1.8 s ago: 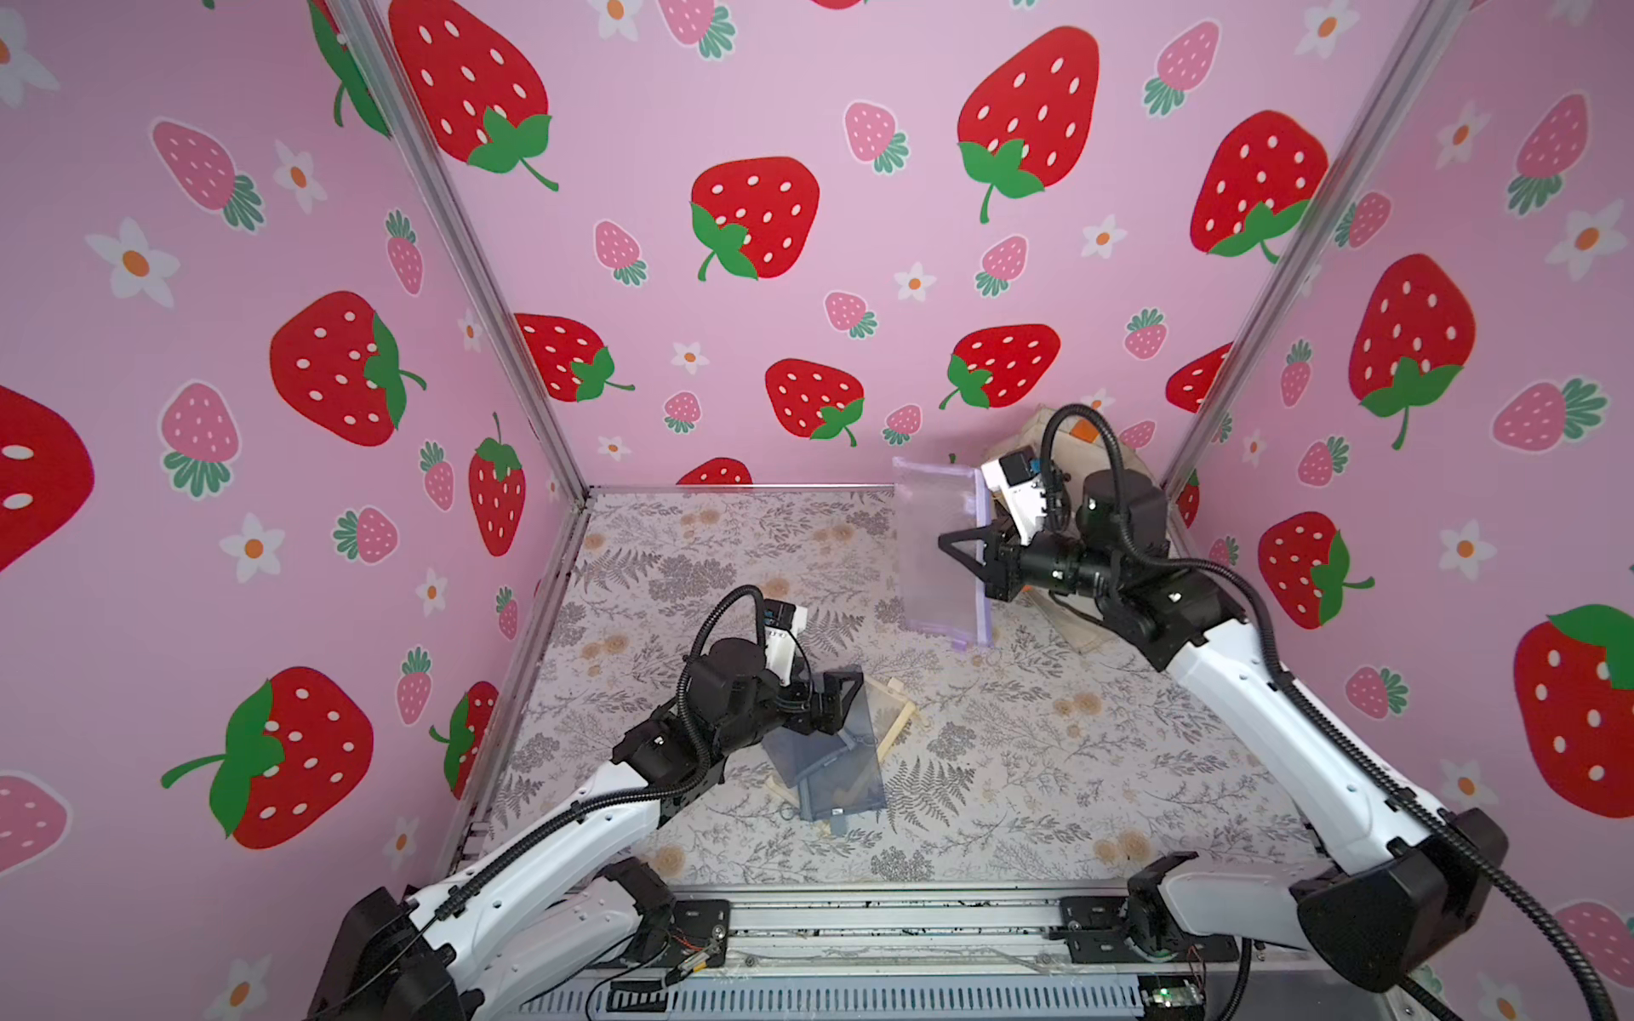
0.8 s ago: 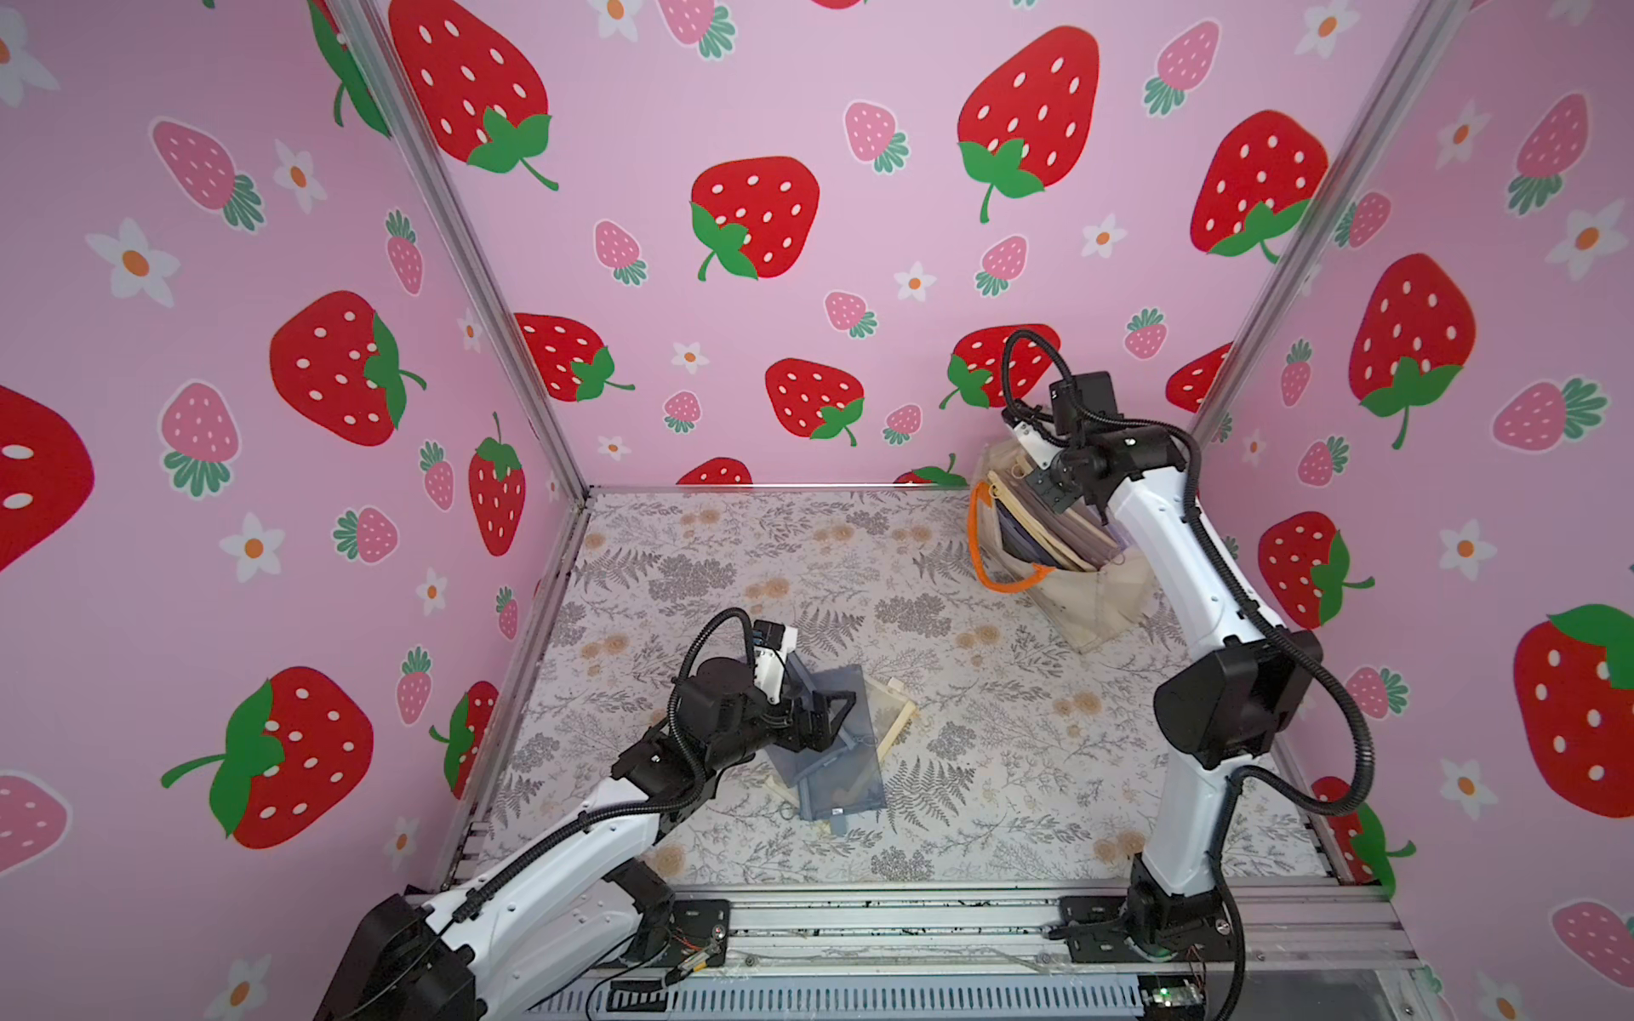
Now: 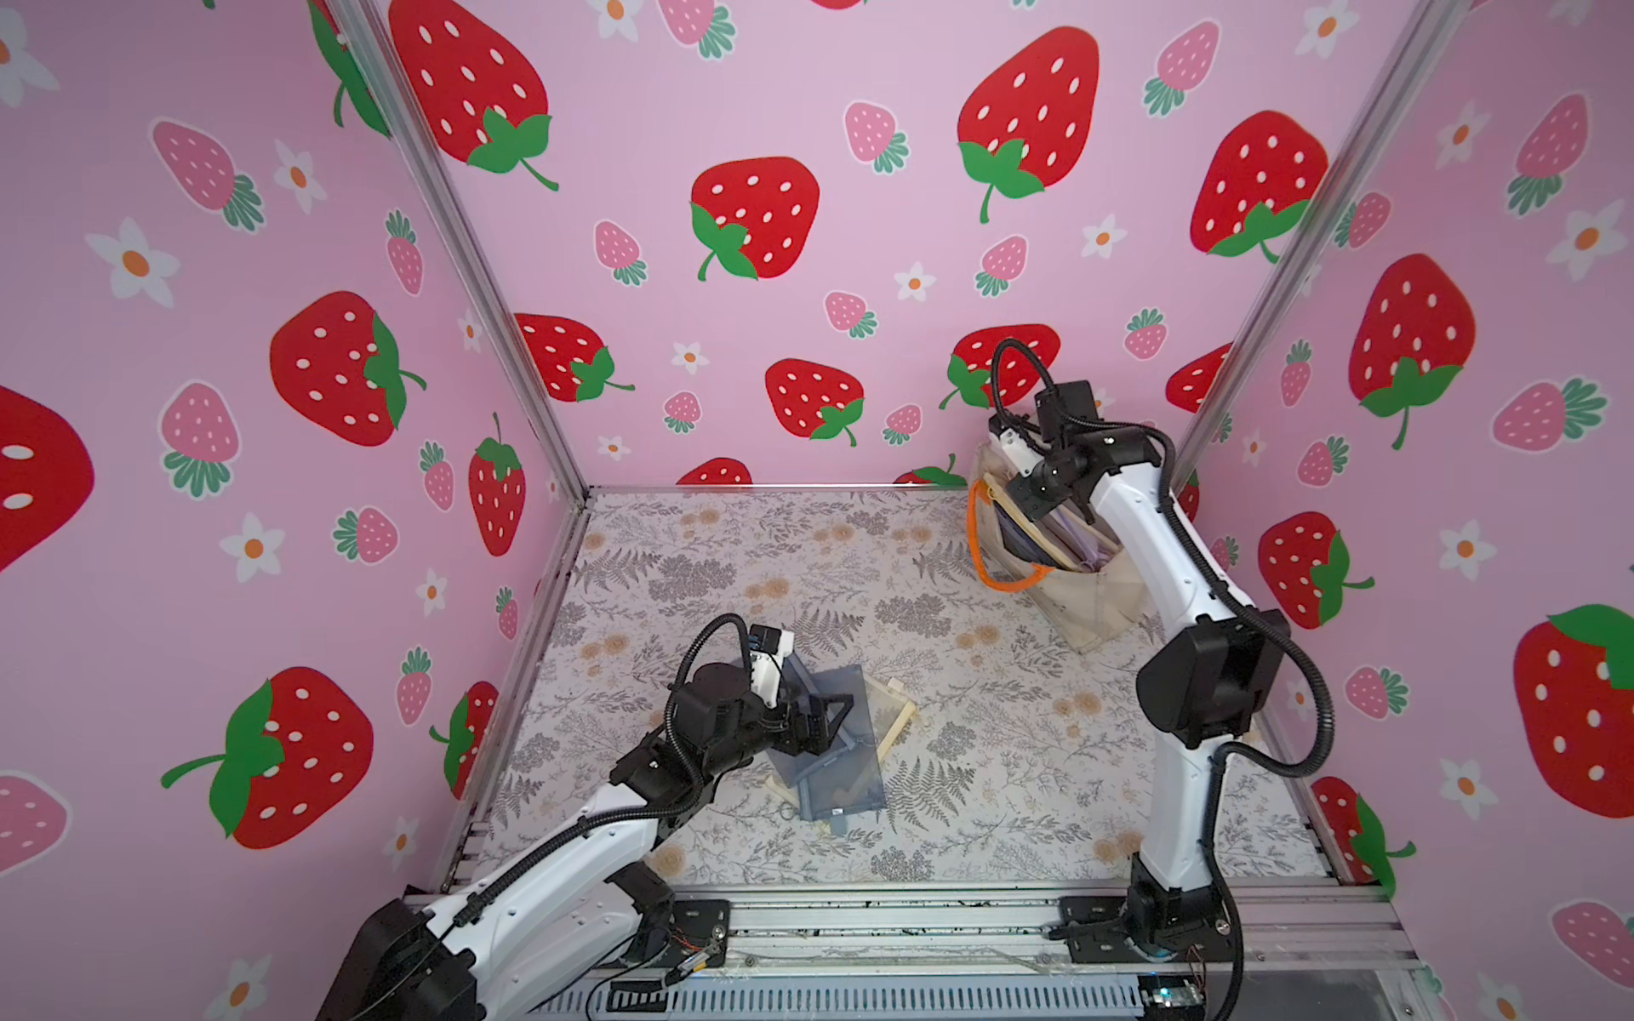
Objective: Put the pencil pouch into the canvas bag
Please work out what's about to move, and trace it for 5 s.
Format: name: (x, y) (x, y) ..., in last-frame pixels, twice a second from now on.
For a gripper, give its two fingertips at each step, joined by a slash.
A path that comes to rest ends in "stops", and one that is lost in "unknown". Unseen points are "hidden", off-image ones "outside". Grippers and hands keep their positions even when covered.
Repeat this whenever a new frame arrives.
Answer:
robot's left gripper: (801, 687)/(850, 700) (802, 687)/(851, 700) (799, 686)/(848, 698) (797, 690)/(846, 701) (797, 691)/(846, 701) (793, 696)/(843, 704) (783, 699)/(834, 704) (769, 698)/(823, 699) (765, 712)/(808, 704) (745, 740)/(783, 725) (761, 724)/(794, 708)
robot's right gripper: (1029, 491)/(1031, 490) (1029, 510)/(1031, 508) (1035, 510)/(1037, 509) (1030, 525)/(1034, 522) (1025, 507)/(1056, 487) (1030, 514)/(1034, 512) (1032, 532)/(1044, 527) (1017, 495)/(1063, 472) (912, 672)/(946, 651) (818, 679)/(845, 661) (807, 702)/(829, 688)

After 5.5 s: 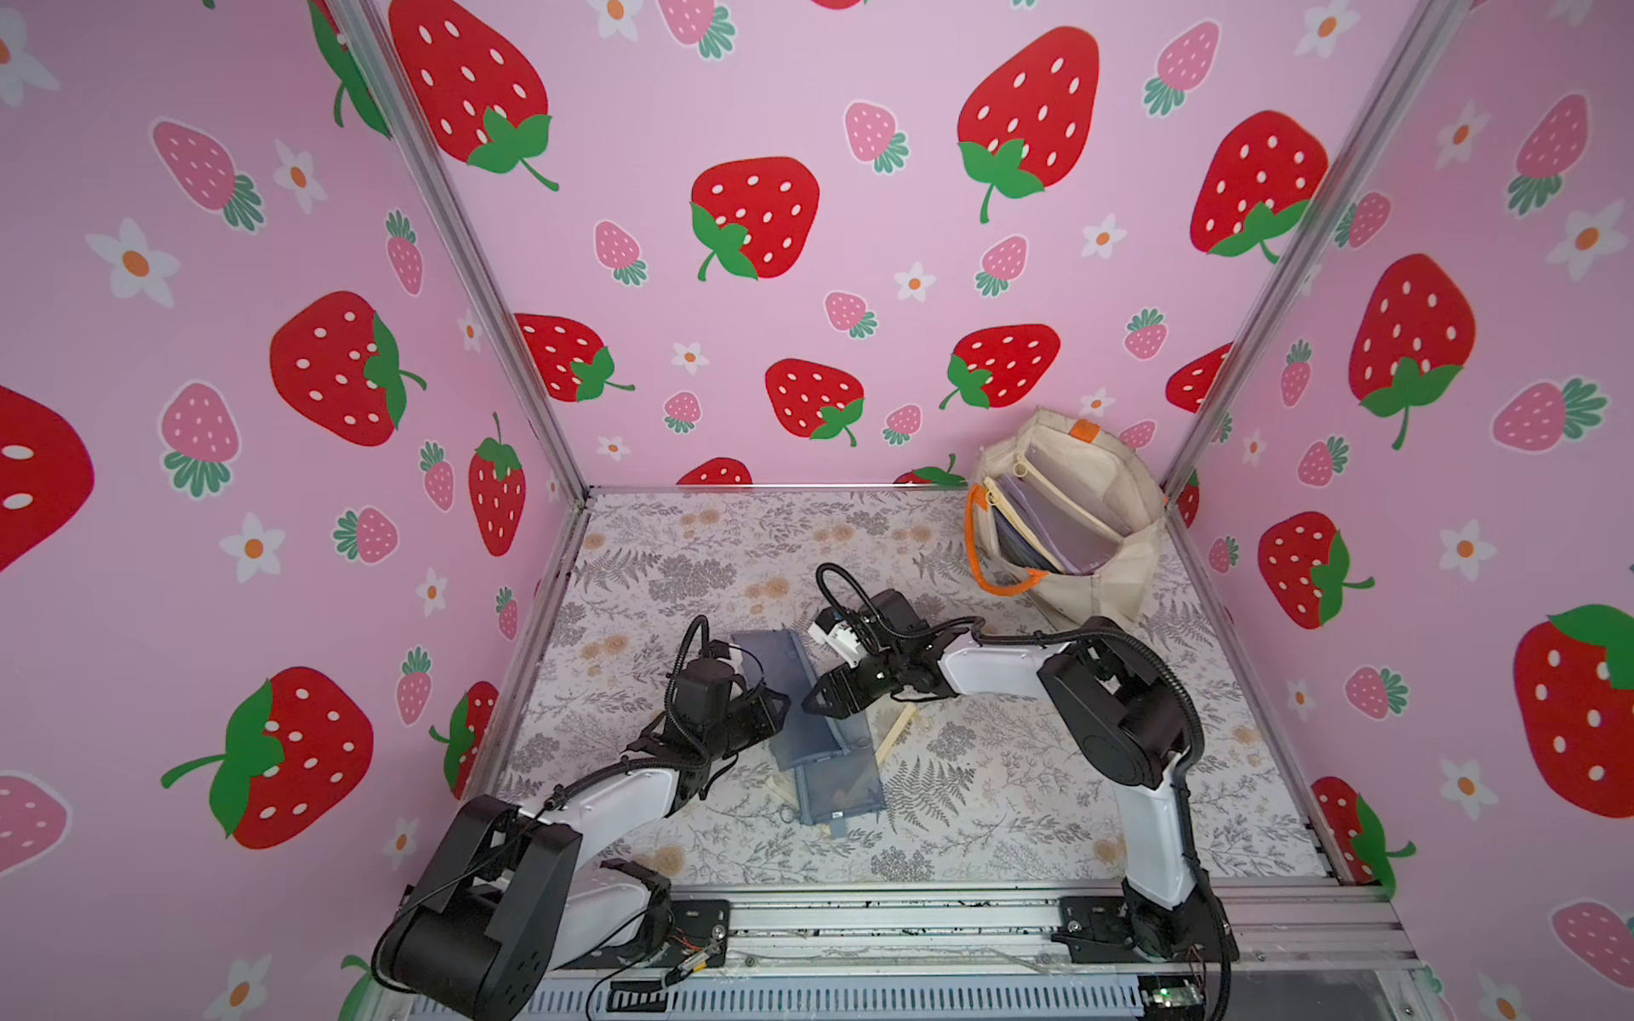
blue mesh pouch: (786, 697) (791, 678) (823, 660) (848, 651) (858, 646) (913, 600) (968, 554) (1004, 518) (1040, 481) (1061, 471) (1057, 500)
robot's left gripper: (774, 708)/(788, 701) (776, 695)/(777, 695) (820, 664)/(821, 664) (848, 672)/(849, 673) (845, 662)/(846, 662) (827, 659)/(849, 668) (803, 679)/(852, 686) stops
robot's right gripper: (802, 709)/(821, 698) (824, 692)/(846, 680) (856, 651)/(869, 642) (866, 638)/(868, 625) (872, 643)/(873, 634) (877, 637)/(878, 635) (975, 557)/(977, 555) (1055, 509)/(1058, 508) (1054, 474)/(1057, 472) (1059, 462)/(1062, 460) (1051, 489)/(1054, 487)

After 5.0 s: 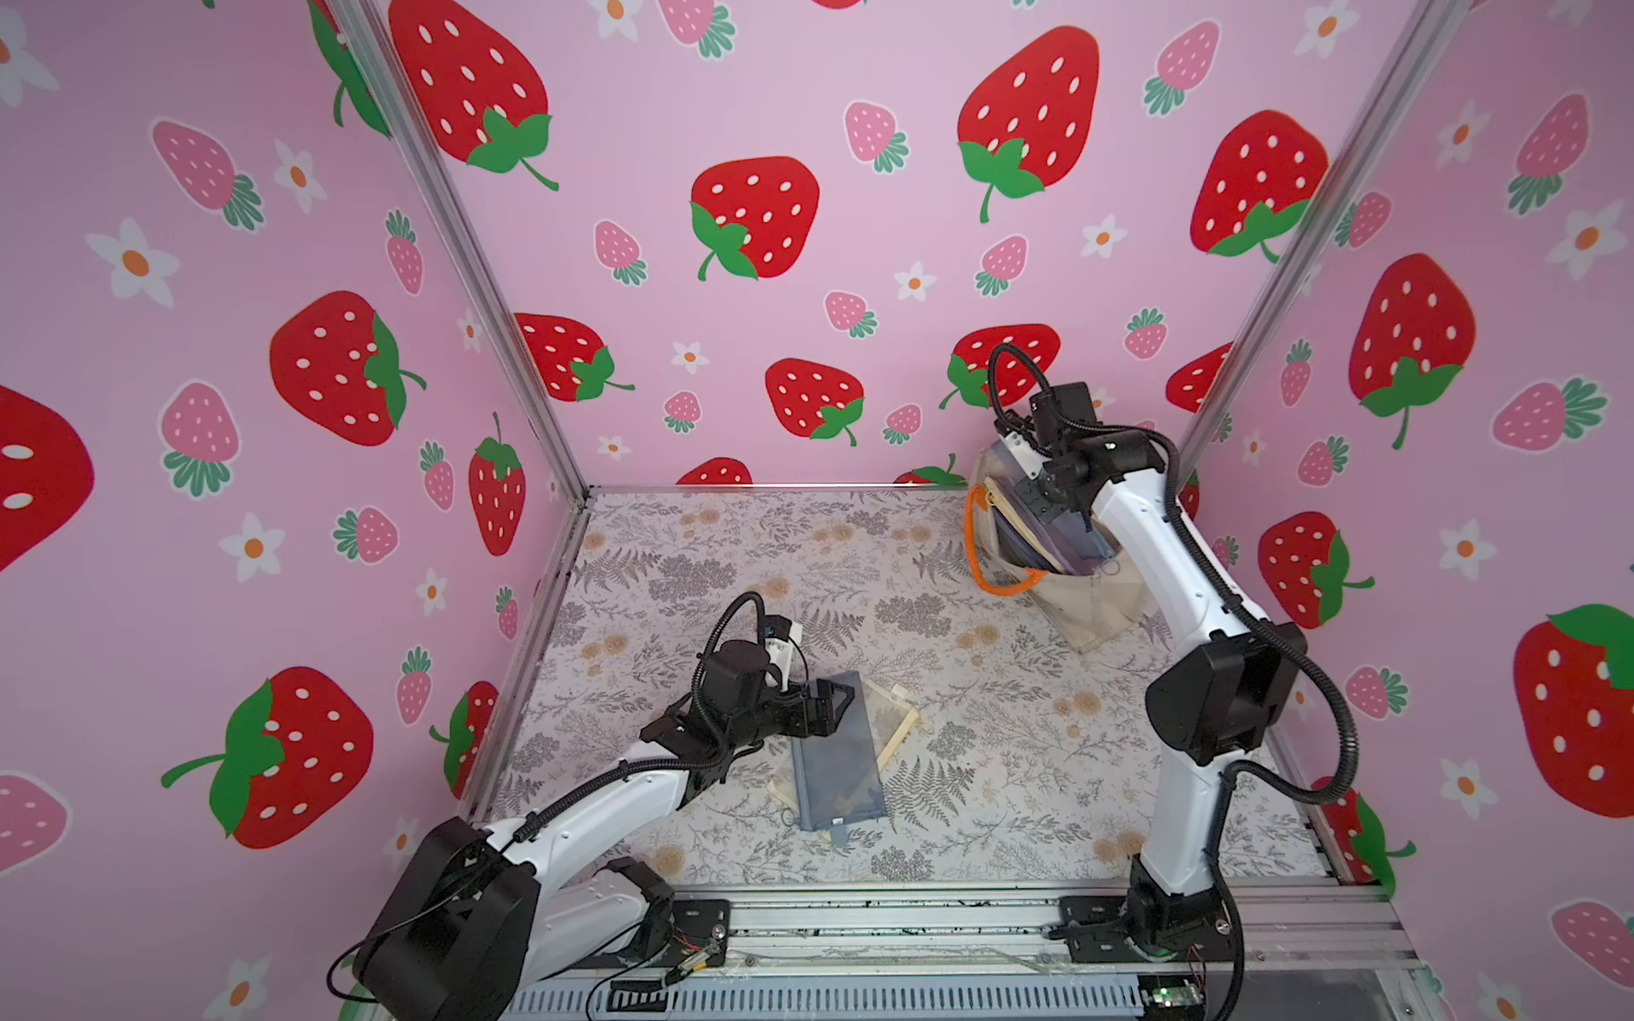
robot's left gripper: (804, 689)/(852, 694) (801, 689)/(848, 693) (799, 688)/(846, 691) (798, 688)/(844, 690) (798, 689)/(844, 691) (796, 692)/(842, 693) (776, 704)/(824, 702) (775, 727)/(823, 722) (786, 740)/(822, 734) (800, 738)/(830, 731) (811, 723)/(827, 719)
robot's right gripper: (1051, 489)/(1054, 487) (1057, 495)/(1059, 493) (1064, 517)/(1066, 515) (1055, 523)/(1058, 522) (1040, 527)/(1056, 518) (1045, 527)/(1047, 526) (1039, 525)/(1073, 506) (928, 650)/(962, 627) (857, 708)/(882, 695) (840, 726)/(863, 716) (840, 723)/(851, 719)

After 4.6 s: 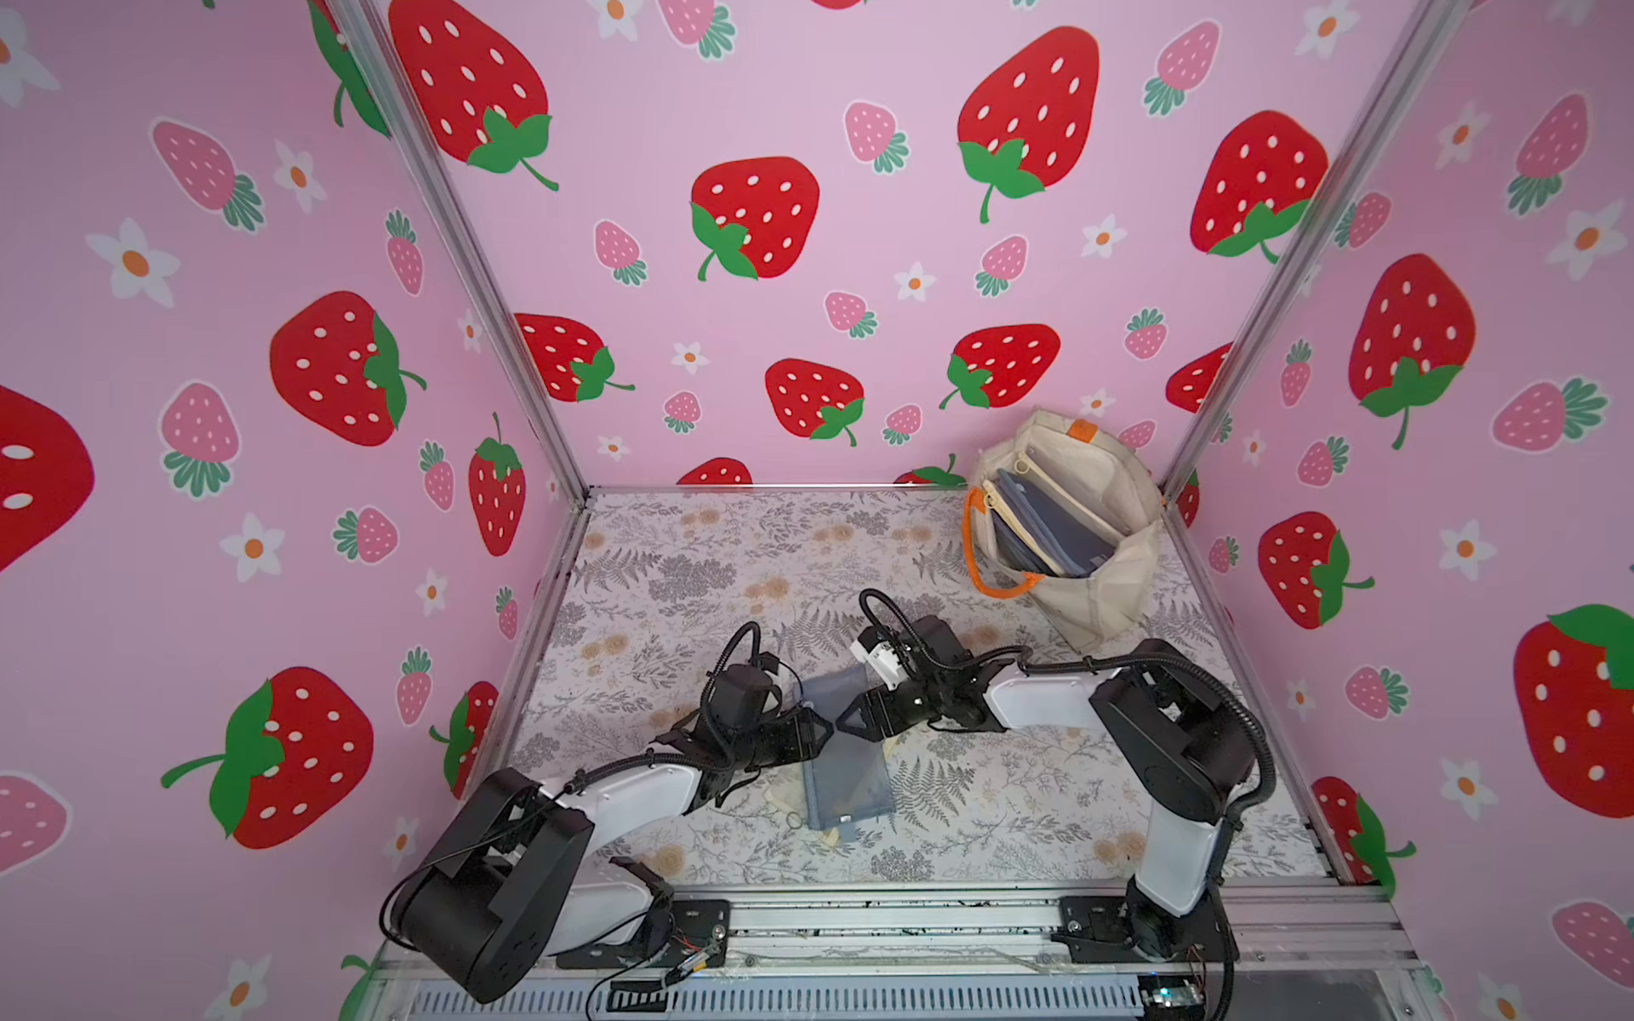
blue-grey mesh pouch: (842, 745) (853, 732) (869, 707) (935, 618) (1021, 546) (1073, 510) (1068, 515) stops
robot's left gripper: (803, 736)/(832, 730) (812, 722)/(827, 719) (795, 717)/(825, 713) (790, 717)/(824, 715) (801, 708)/(835, 707) (807, 699)/(842, 698) (806, 694)/(839, 692) (804, 686)/(837, 684) stops
robot's right gripper: (837, 726)/(859, 717) (841, 719)/(846, 716) (851, 691)/(852, 690) (914, 602)/(915, 601) (1040, 469)/(1043, 467) (1057, 453)/(1059, 451) (1057, 467)/(1059, 465) (1052, 495)/(1054, 493) (1043, 514)/(1045, 513) (1042, 517)/(1044, 516) (1053, 511)/(1055, 509)

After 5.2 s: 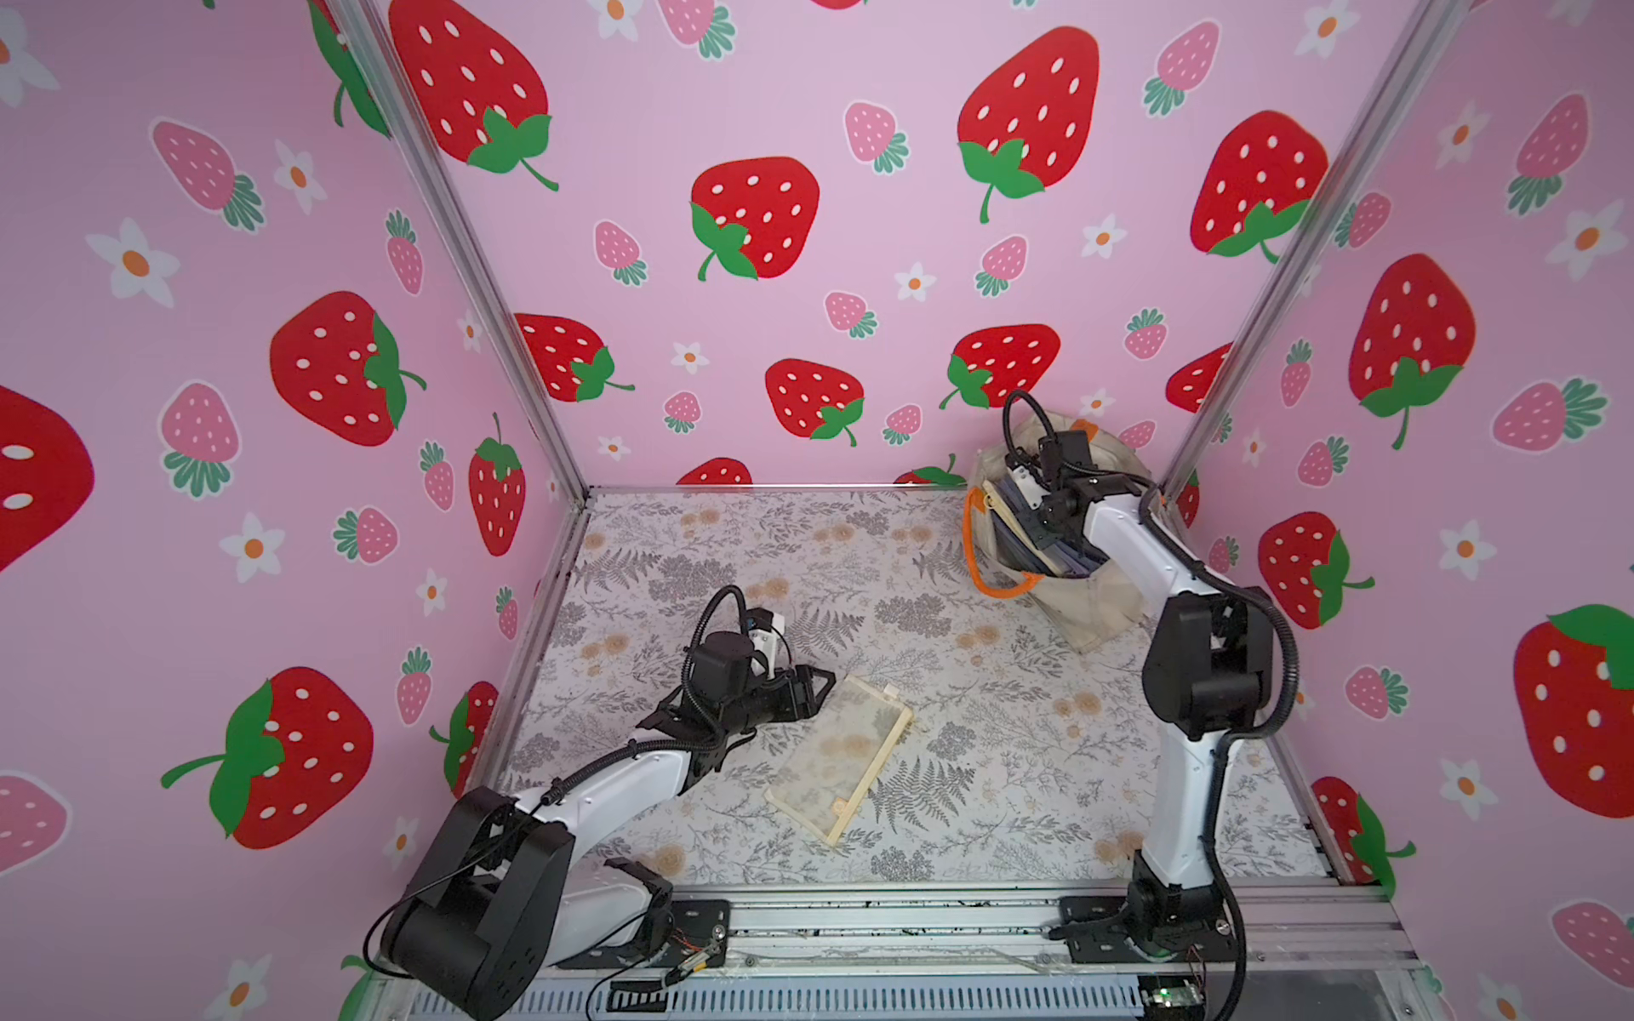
robot's left gripper: (801, 681)/(833, 679) (801, 686)/(833, 682) (800, 683)/(833, 680) (800, 685)/(833, 682) (799, 684)/(831, 680) (794, 691)/(827, 687) (784, 710)/(819, 704) (791, 733)/(828, 728) (811, 742)/(849, 740) (833, 746)/(863, 744) (843, 751)/(844, 751)
robot's right gripper: (1047, 520)/(1049, 519) (1040, 509)/(1068, 494) (1037, 511)/(1040, 510) (1058, 510)/(1060, 509) (1039, 521)/(1041, 520) (1034, 500)/(1079, 484) (973, 605)/(1017, 587) (888, 744)/(929, 730) (862, 732)/(900, 725) (864, 718)/(899, 713) (875, 725)/(911, 720)

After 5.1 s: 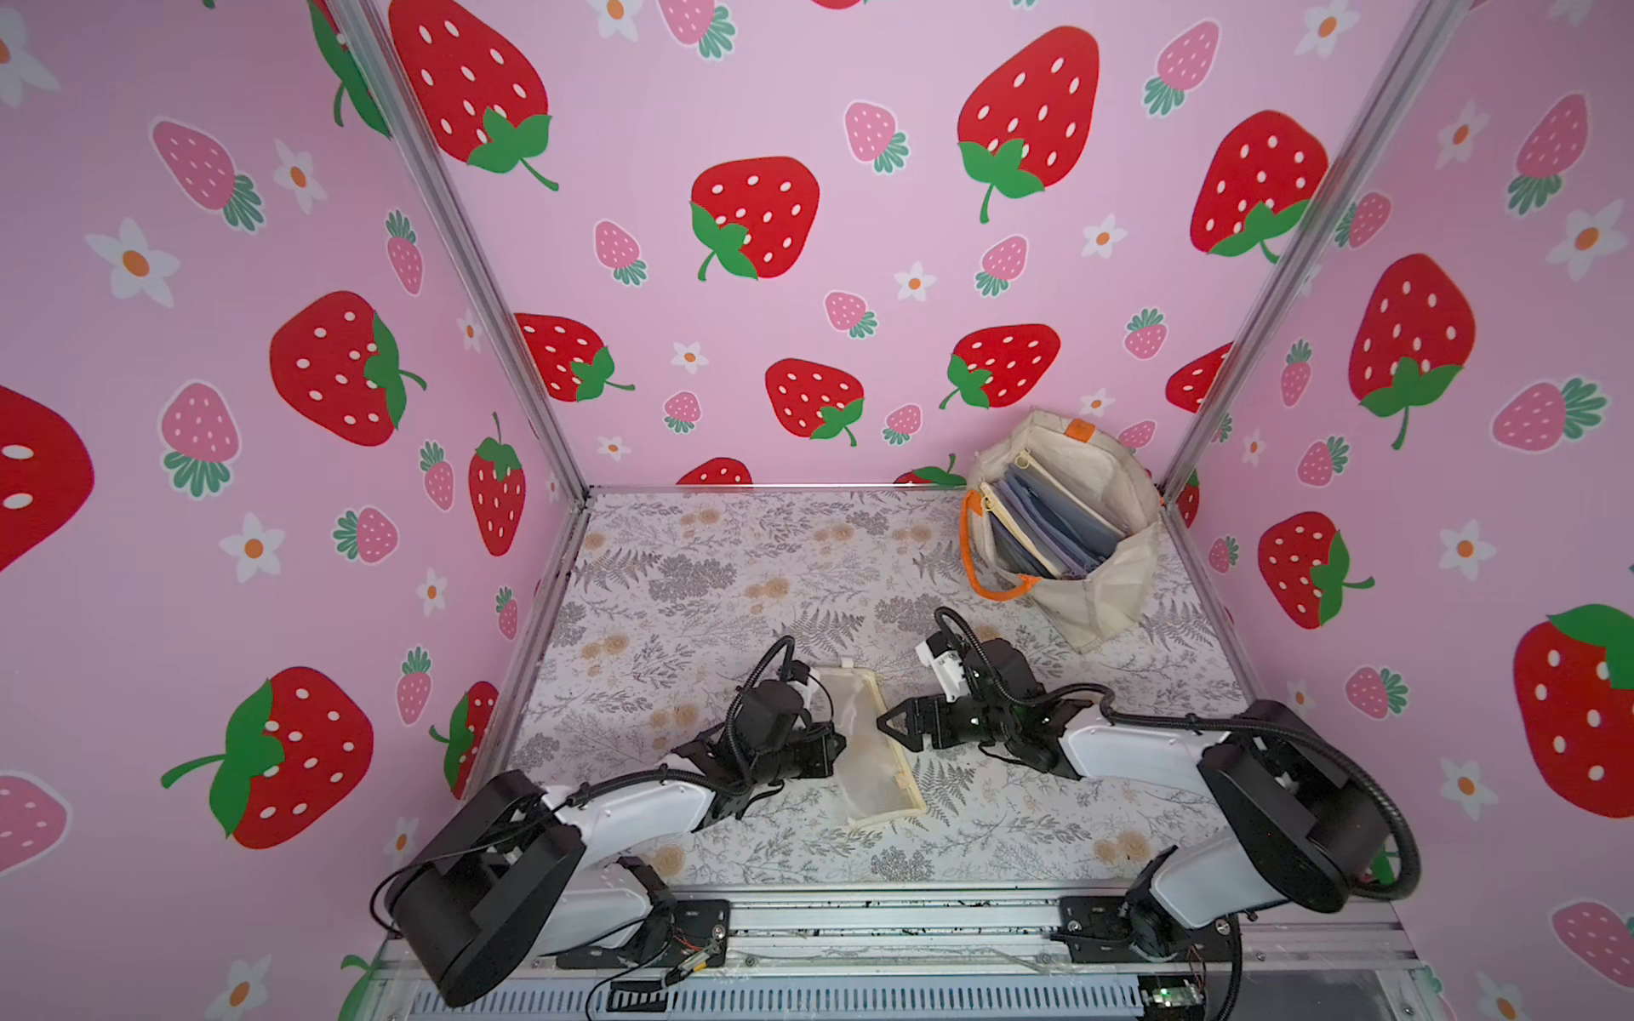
cream mesh pouch: (866, 745) (860, 693) (876, 682) (883, 684) (906, 641) (1016, 486) (1062, 482) (1060, 495) (1057, 508) stops
robot's left gripper: (843, 743)/(844, 743) (844, 689)/(845, 690) (856, 685)/(857, 686) (860, 688)/(861, 689) (832, 679)/(862, 694) (805, 679)/(854, 695) (795, 670)/(842, 681) (793, 663)/(836, 671) stops
robot's right gripper: (880, 722)/(916, 717) (895, 705)/(920, 684) (888, 702)/(898, 668) (884, 694)/(886, 680) (907, 646)/(907, 644) (1024, 473)/(1027, 472) (1059, 469)/(1061, 467) (1059, 492)/(1061, 491) (1063, 513)/(1065, 512) (1075, 515)/(1077, 514) (1053, 531)/(1077, 514)

